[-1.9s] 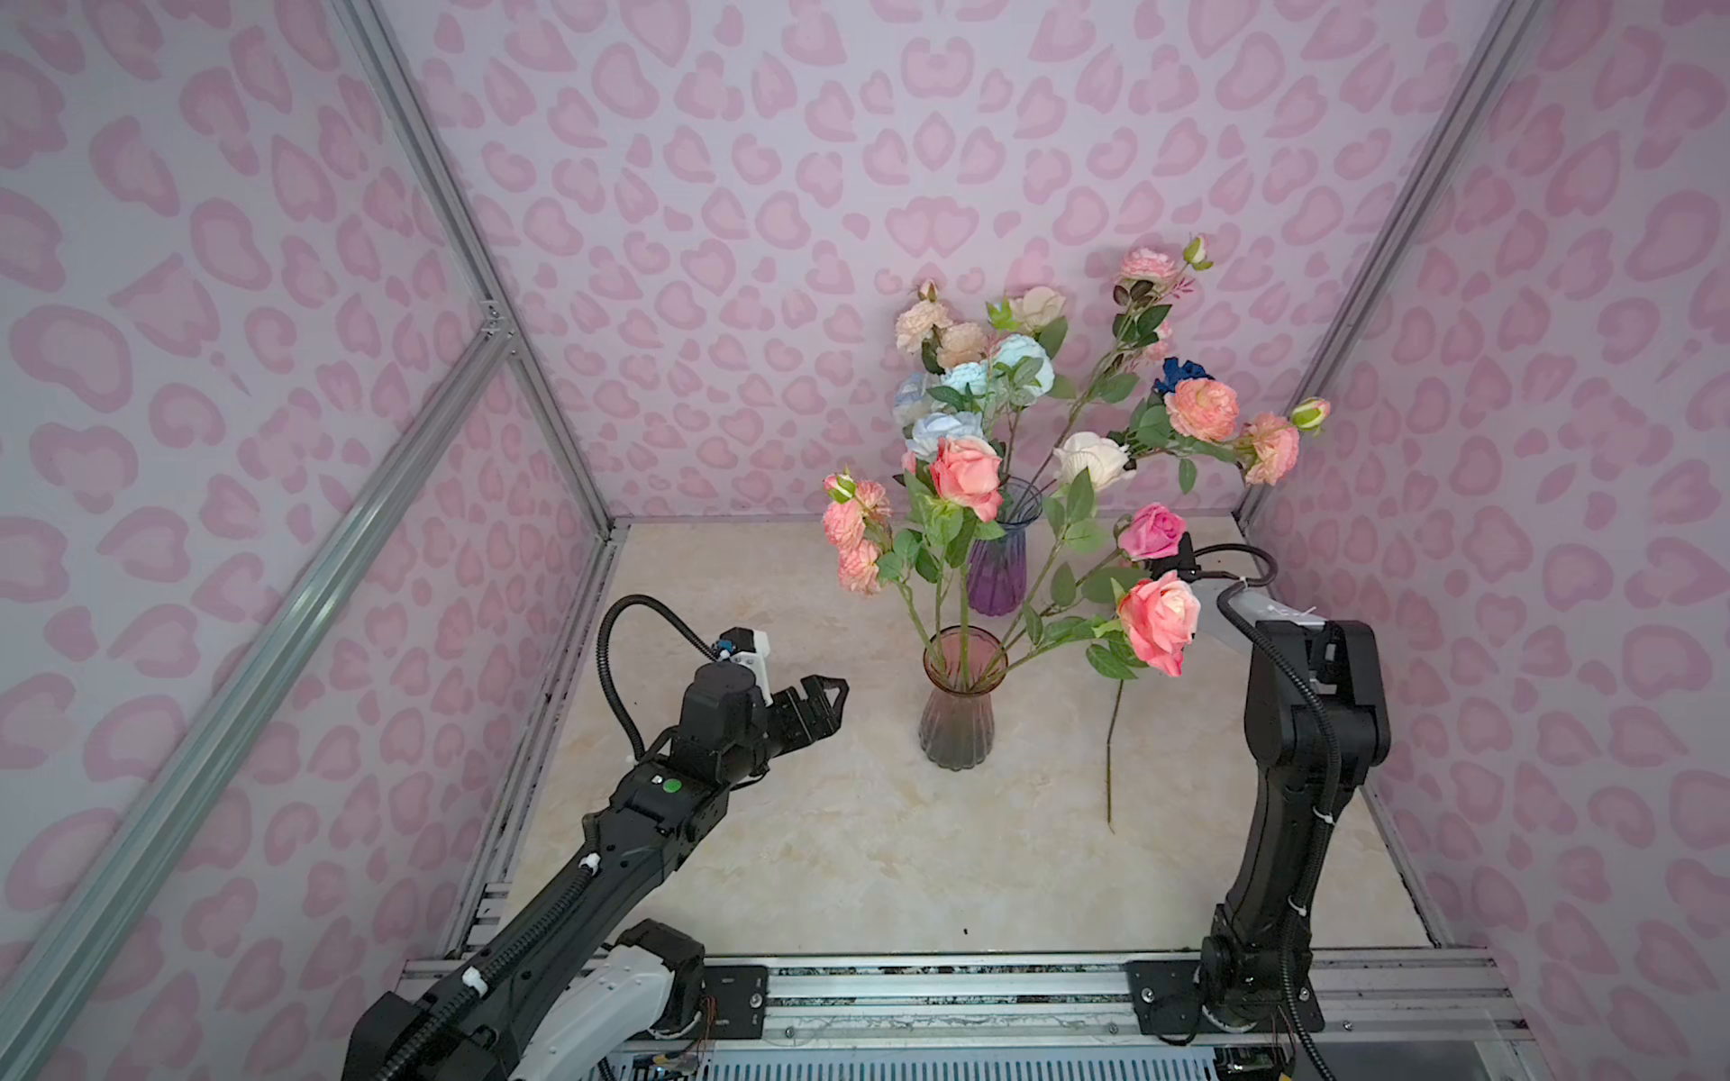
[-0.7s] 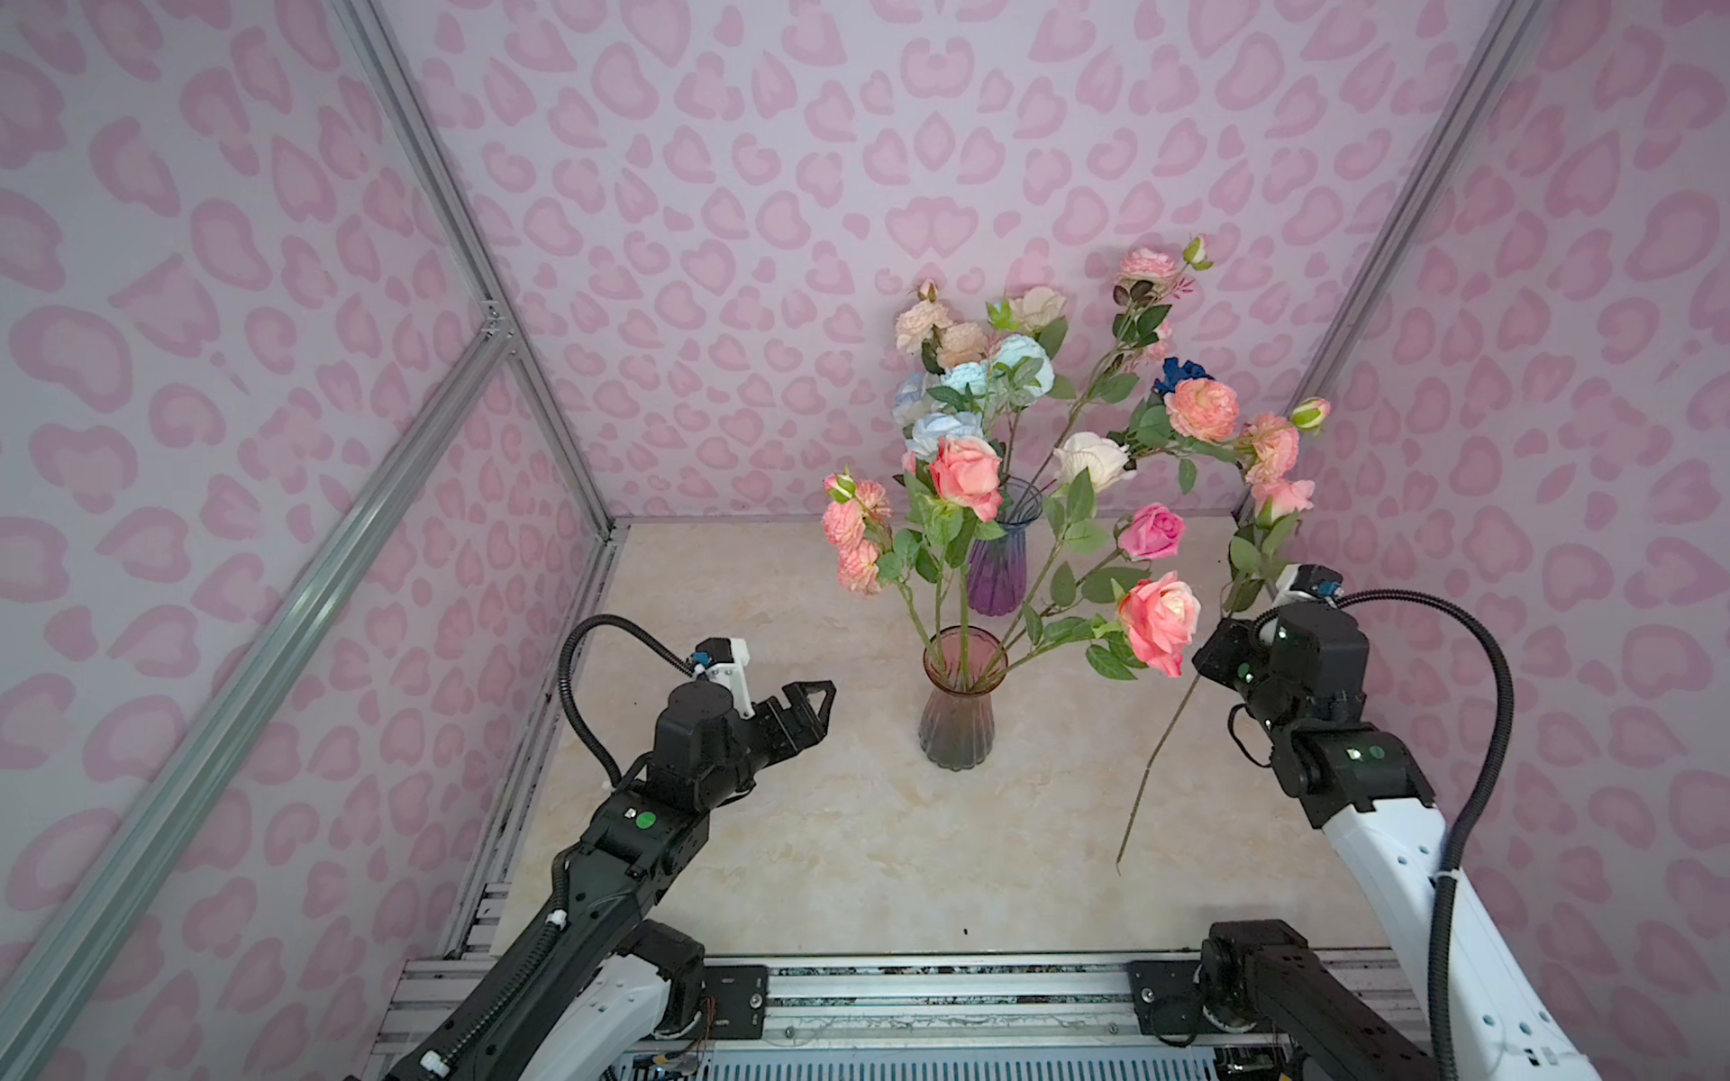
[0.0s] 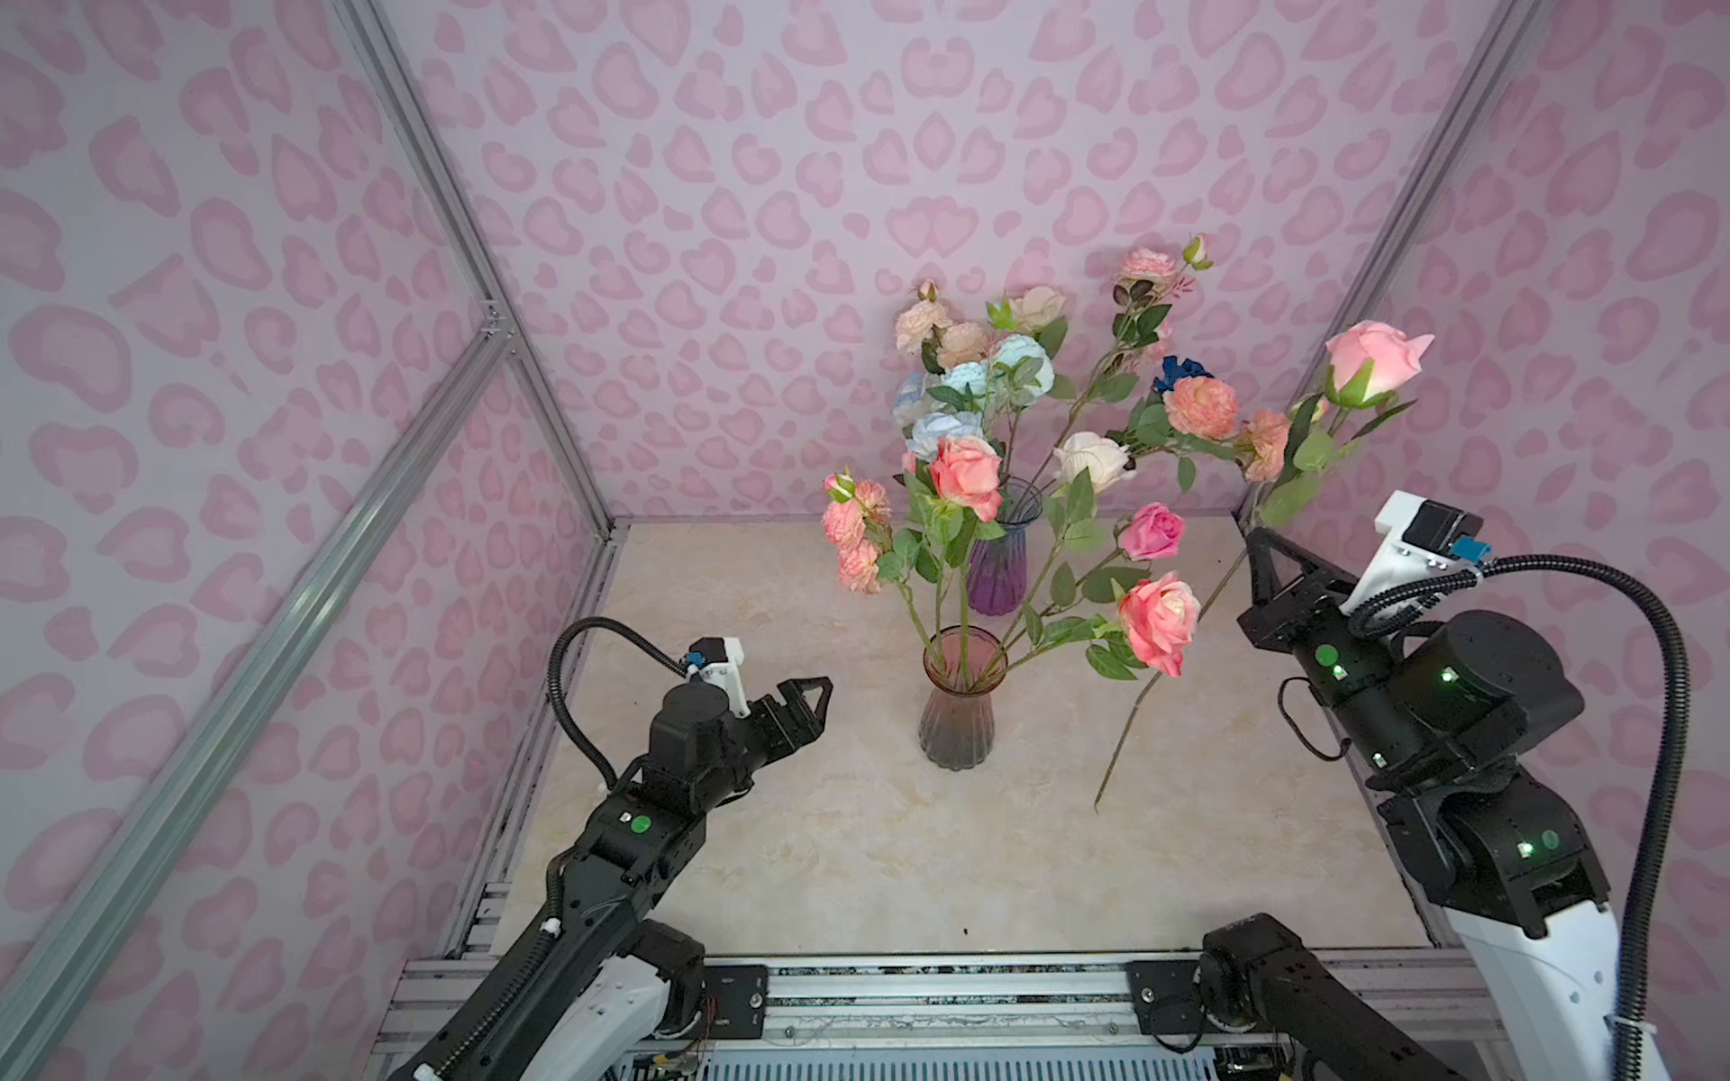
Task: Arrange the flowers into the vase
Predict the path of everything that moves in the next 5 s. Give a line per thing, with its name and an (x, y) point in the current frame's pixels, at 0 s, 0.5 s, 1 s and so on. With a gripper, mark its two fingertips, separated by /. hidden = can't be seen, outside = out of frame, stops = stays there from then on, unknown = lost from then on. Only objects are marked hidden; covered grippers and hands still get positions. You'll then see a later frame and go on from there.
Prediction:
pale pink rose with long stem: (1281, 513) (1208, 497) (1171, 476) (1135, 455) (1098, 441) (1046, 505) (1014, 562) (995, 584) (1016, 562) (1008, 558) (999, 554)
robot's right gripper: (1249, 531)/(1250, 532) (1174, 532)/(1174, 532) (1169, 512)/(1170, 511) (1118, 478)/(1120, 478) (1078, 448)/(1079, 448) (1037, 508)/(1037, 508) (1005, 580)/(1005, 580) (994, 596)/(1014, 590) (1045, 594)/(1067, 589) (1065, 704)/(1083, 706) (998, 729)/(1014, 732)

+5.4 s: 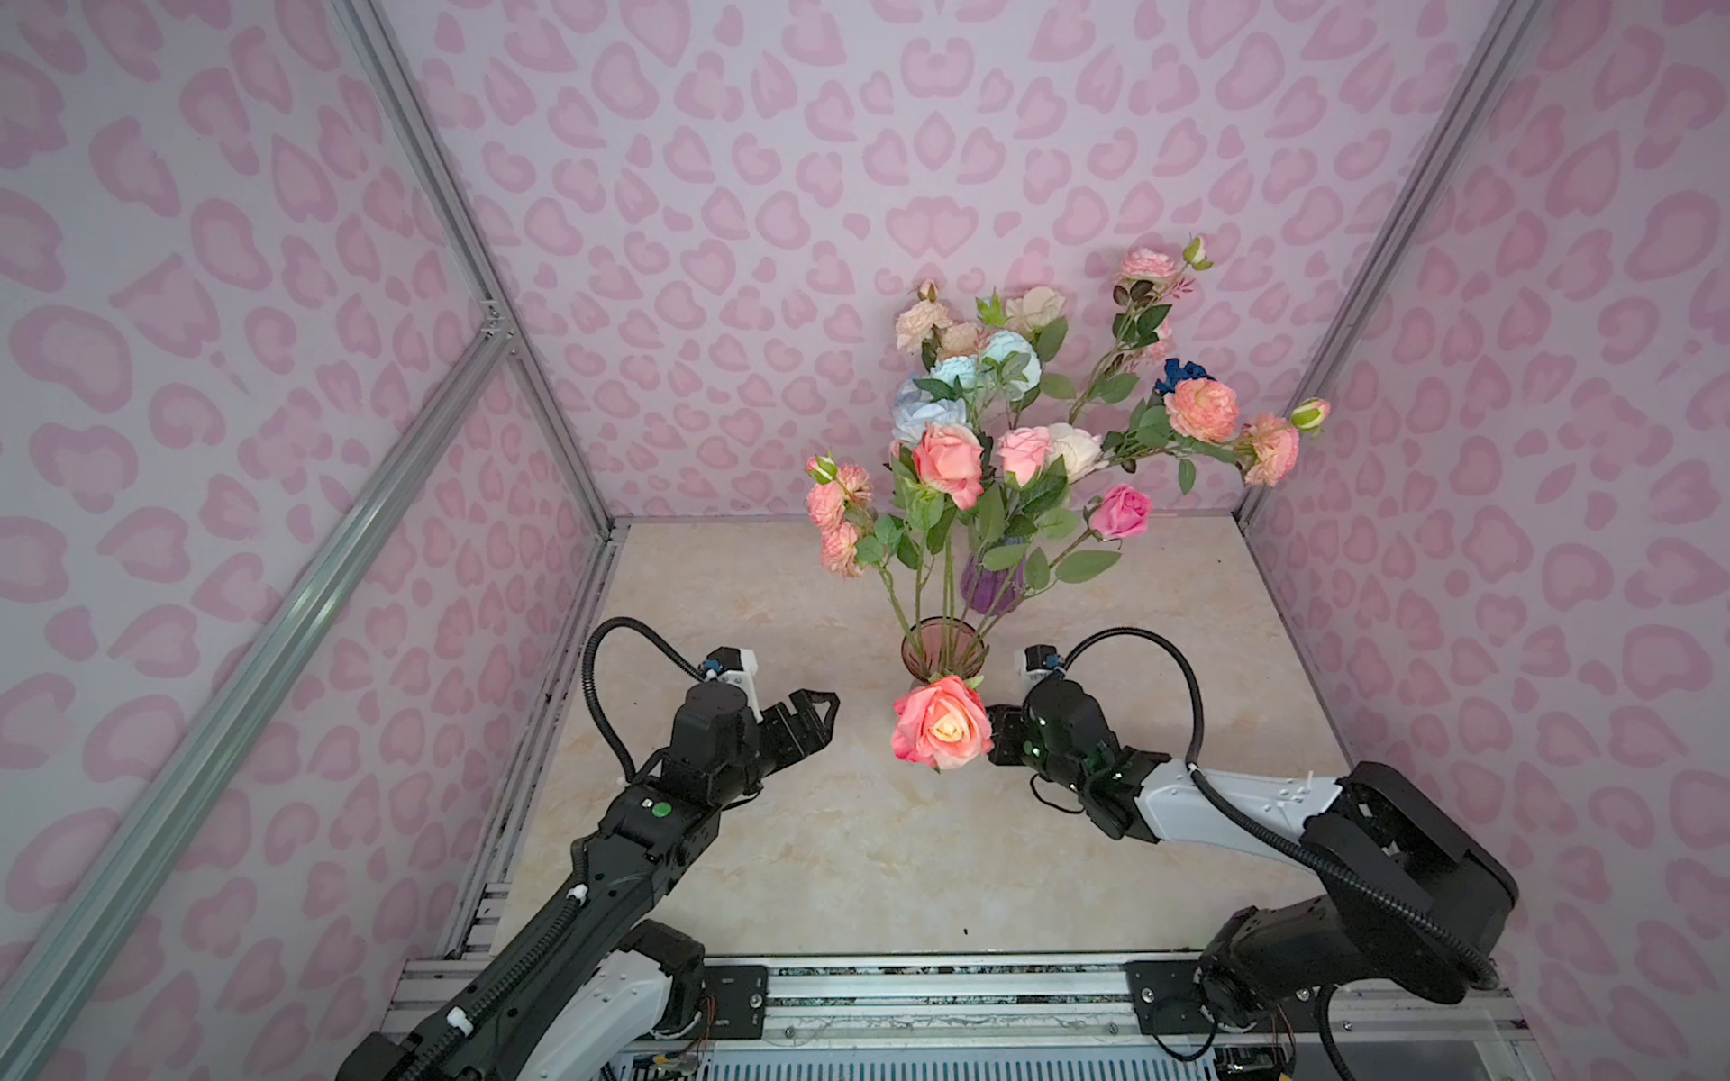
pale pink rose with long stem: (992, 551) (946, 540) (908, 532) (906, 538) (905, 540) (902, 537) (892, 535) (878, 524) (919, 511) stops
brownish ribbed glass vase: (943, 689) (907, 676) (876, 668) (866, 669) (862, 670) (859, 665) (841, 651) (830, 638) (857, 619) stops
robot's left gripper: (788, 723)/(836, 699) (786, 725)/(834, 701) (788, 726)/(837, 705) (796, 726)/(846, 708) (818, 734)/(878, 726) (819, 701)/(881, 692) (802, 700)/(866, 690) (797, 692)/(858, 681) (828, 672)/(884, 669) (833, 673)/(890, 672) (800, 673)/(864, 675)
robot's right gripper: (973, 714)/(989, 715) (938, 688)/(954, 687) (908, 670)/(924, 668) (891, 658)/(907, 656) (910, 648)/(930, 646) (911, 651)/(932, 649) (870, 655)/(888, 653) (857, 650)/(876, 647) (890, 650)/(909, 648) (918, 646)/(938, 644) (973, 639)/(997, 637)

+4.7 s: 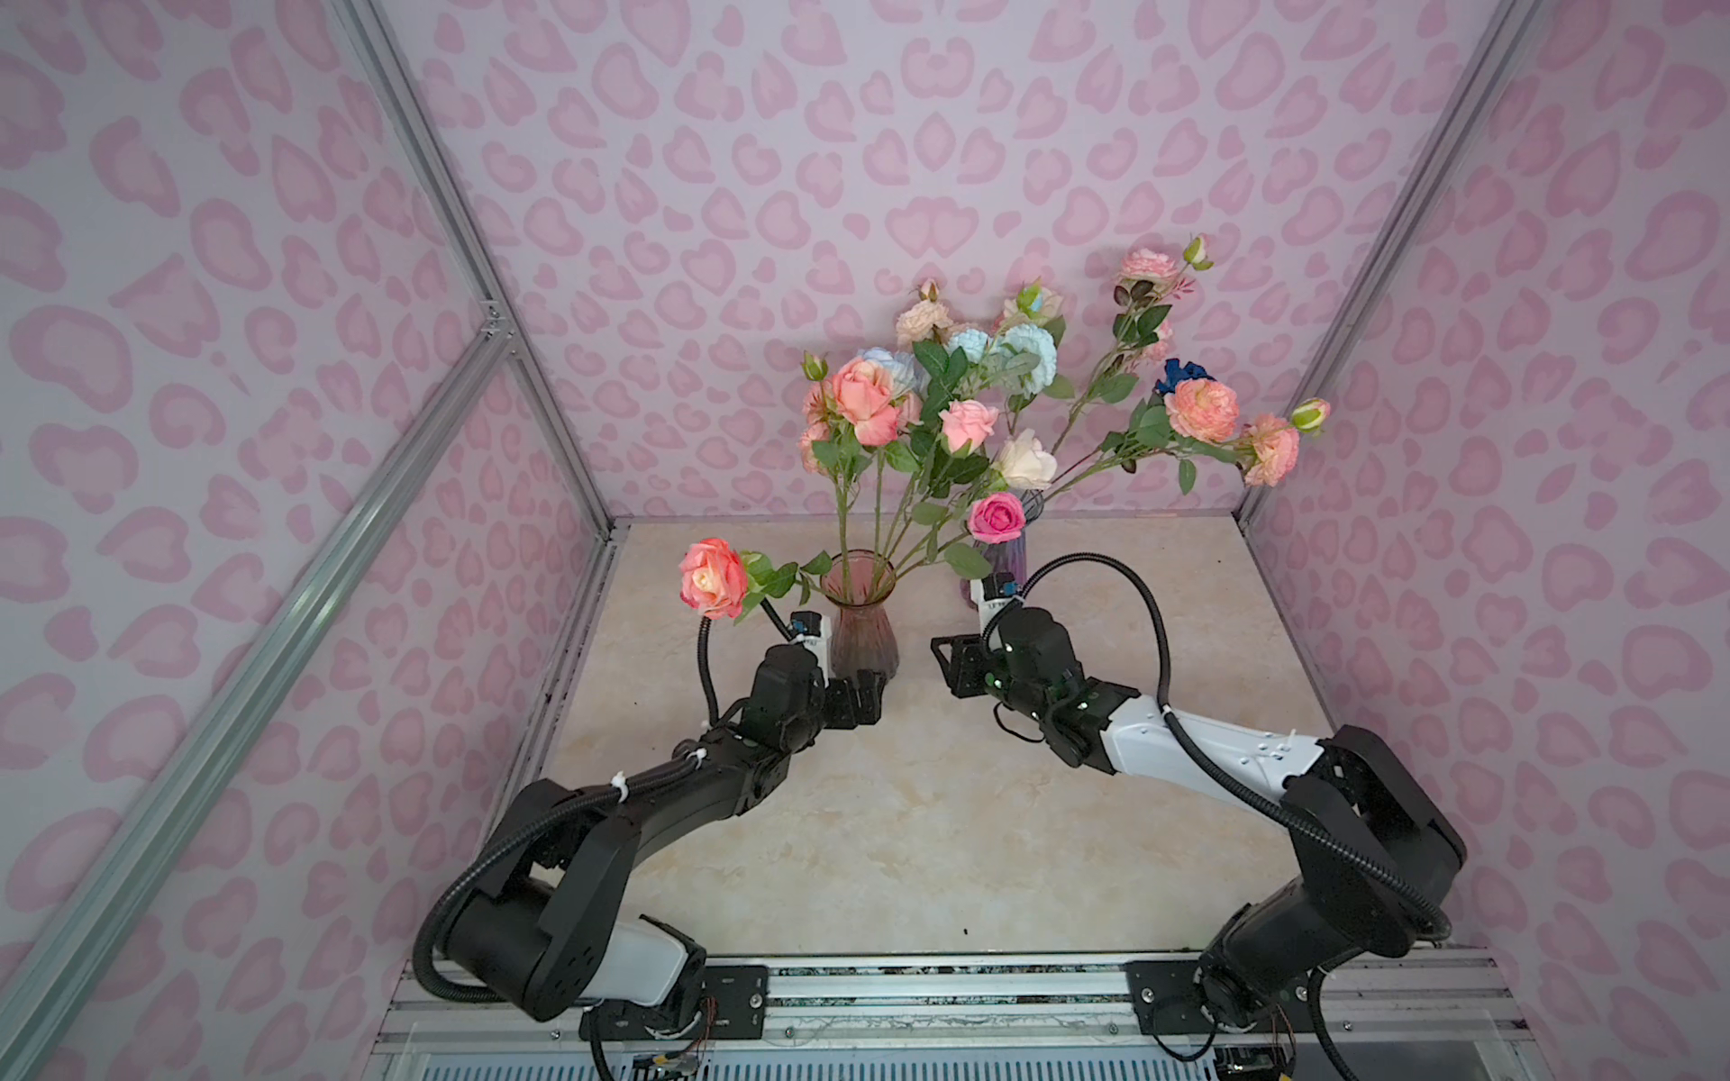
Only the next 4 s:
robot's left gripper: (826, 676)/(885, 677) (760, 686)/(827, 679) (670, 740)/(740, 703) (652, 735)/(725, 703) (624, 706)/(695, 679) (647, 673)/(716, 658) stops
robot's right gripper: (934, 642)/(954, 640) (998, 641)/(1026, 638) (1008, 636)/(1077, 620) (1067, 619)/(1144, 620) (1123, 617)/(1200, 628) (1124, 640)/(1201, 638) (1124, 702)/(1195, 699) (1152, 647)/(1221, 657) (1145, 654)/(1214, 663)

